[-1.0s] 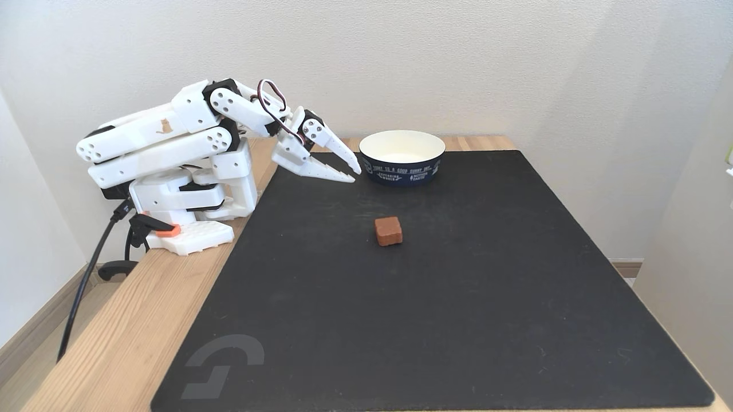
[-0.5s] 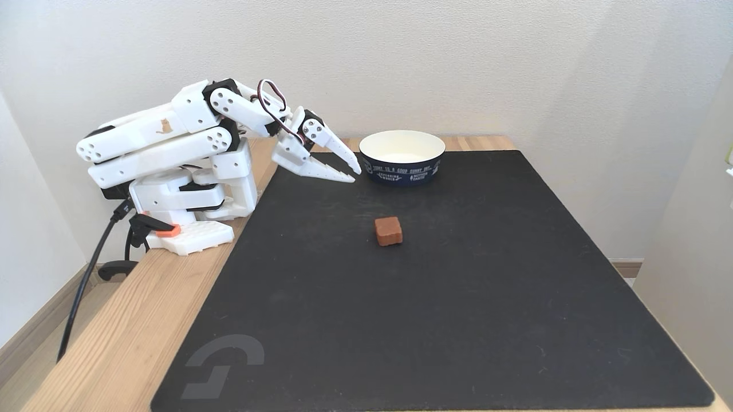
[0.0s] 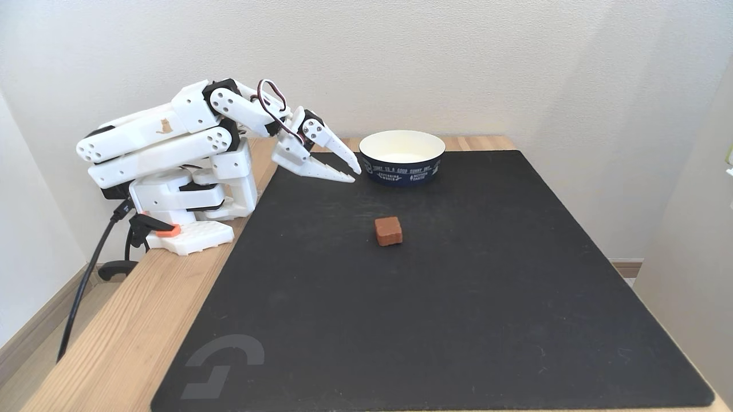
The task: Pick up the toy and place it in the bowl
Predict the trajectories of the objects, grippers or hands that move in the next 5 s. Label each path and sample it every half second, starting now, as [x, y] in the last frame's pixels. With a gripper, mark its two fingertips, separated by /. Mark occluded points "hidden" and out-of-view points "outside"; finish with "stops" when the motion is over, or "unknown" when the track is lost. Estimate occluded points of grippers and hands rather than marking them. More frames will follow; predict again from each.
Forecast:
brown toy cube: [388, 231] [388, 231] [388, 231] [388, 231] [388, 231] [388, 231] [388, 231] [388, 231] [388, 231] [386, 231] [404, 159]
white robot gripper: [354, 181]/[360, 173] [354, 181]/[360, 173] [354, 187]/[367, 175] [356, 202]/[387, 180] [357, 217]/[406, 186] [355, 236]/[416, 208] [357, 237]/[421, 221] [361, 241]/[427, 228] [363, 243]/[418, 235] [368, 243]/[406, 238] [397, 174]/[419, 160]

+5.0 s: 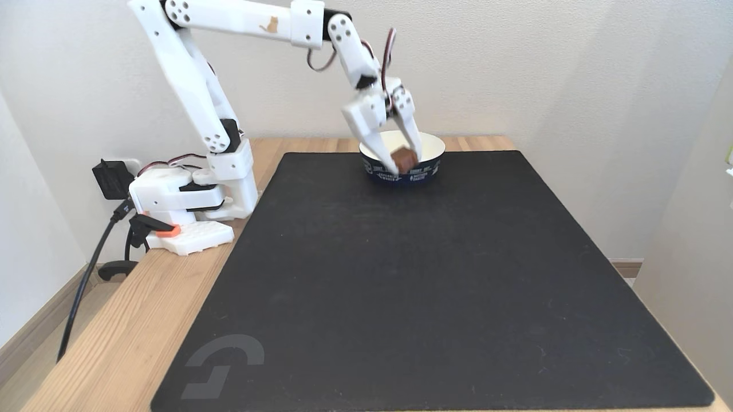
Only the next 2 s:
brown toy cube: [404, 159] [401, 129] [418, 161] stops
white robot gripper: [397, 174]/[419, 160] [402, 143]/[413, 125] [404, 138]/[419, 112] [365, 171]/[371, 164] [355, 176]/[360, 171]

